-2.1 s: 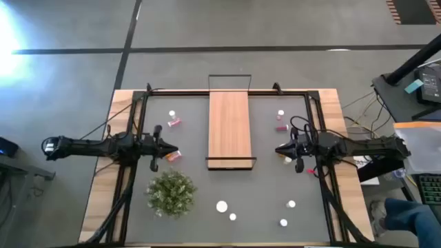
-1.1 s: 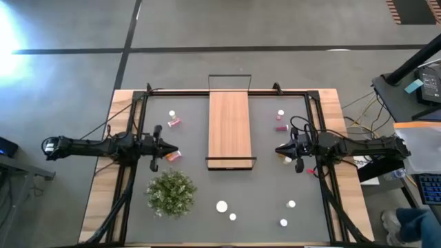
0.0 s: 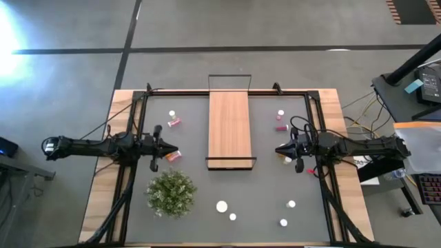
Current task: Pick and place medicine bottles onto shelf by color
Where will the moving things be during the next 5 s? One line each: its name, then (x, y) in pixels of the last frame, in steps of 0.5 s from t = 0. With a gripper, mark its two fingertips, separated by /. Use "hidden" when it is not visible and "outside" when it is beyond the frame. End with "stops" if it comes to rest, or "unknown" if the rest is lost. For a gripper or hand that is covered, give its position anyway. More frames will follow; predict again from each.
robot's right gripper: (274, 153)/(274, 152) (274, 153)/(274, 152) (274, 153)/(274, 152) (274, 153)/(274, 152) (273, 147)/(273, 146) (279, 126)/(279, 125) (281, 119)/(282, 118) (280, 118)/(281, 118) (285, 117)/(286, 117) (285, 116)/(286, 116) (281, 116)/(282, 116)

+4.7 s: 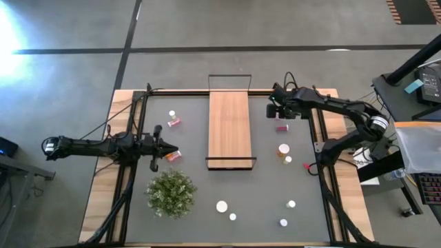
small pink bottle with white cap: (280, 115) (280, 115) (280, 115) (280, 115) (280, 115) (280, 115) (276, 114) hidden hidden hidden (232, 102)
robot's right gripper: (283, 115)/(284, 115) (280, 115)/(284, 116) (276, 115)/(286, 115) (274, 114)/(286, 114) (274, 113)/(283, 113) (276, 113)/(282, 113) (274, 114)/(279, 114) (260, 110)/(264, 110) (247, 106)/(251, 105) (234, 102)/(238, 101) (227, 101)/(232, 100)

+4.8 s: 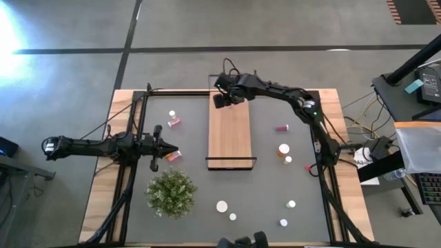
robot's right gripper: (229, 102)/(233, 100) (228, 98)/(232, 97) (228, 96)/(233, 95) (227, 96)/(232, 95) (226, 96)/(236, 95) (229, 102)/(239, 99) (230, 106)/(239, 103) (234, 109)/(243, 106) (244, 117)/(254, 115) (265, 134)/(275, 133) (274, 143)/(284, 143)

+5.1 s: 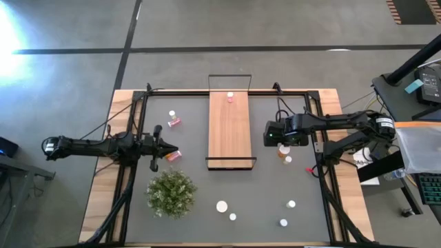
large orange bottle with white cap: (283, 151) (283, 151) (283, 151) (283, 151) (282, 152) (280, 152) hidden hidden (253, 121) (235, 113) (228, 110)
robot's right gripper: (275, 143)/(285, 143) (276, 143)/(287, 143) (275, 146)/(287, 146) (275, 149)/(290, 149) (275, 150)/(287, 150) (276, 150)/(285, 150) (269, 147)/(278, 147) (263, 134)/(272, 133) (247, 122)/(256, 121) (229, 113)/(237, 112) (224, 108)/(232, 106)

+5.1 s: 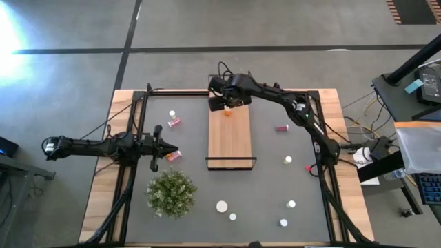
robot's right gripper: (224, 107)/(232, 105) (227, 106)/(235, 105) (227, 107)/(235, 106) (226, 108)/(234, 107) (226, 107)/(234, 106) (226, 106)/(234, 105) (224, 107)/(237, 104) (227, 106)/(241, 102) (235, 109)/(248, 105) (256, 120)/(269, 118) (271, 138)/(284, 141)

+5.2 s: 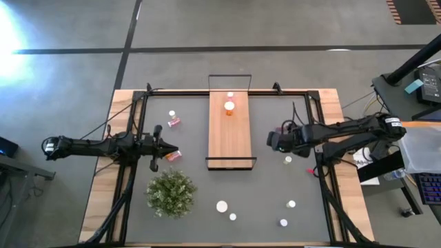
robot's right gripper: (274, 144)/(288, 149) (280, 155)/(294, 161) (281, 156)/(295, 161) (280, 157)/(294, 159) (278, 157)/(292, 158) (278, 157)/(292, 158) (277, 157)/(291, 158) (279, 157)/(288, 158) (281, 157)/(287, 158) (283, 157)/(288, 158) (279, 154)/(284, 155)

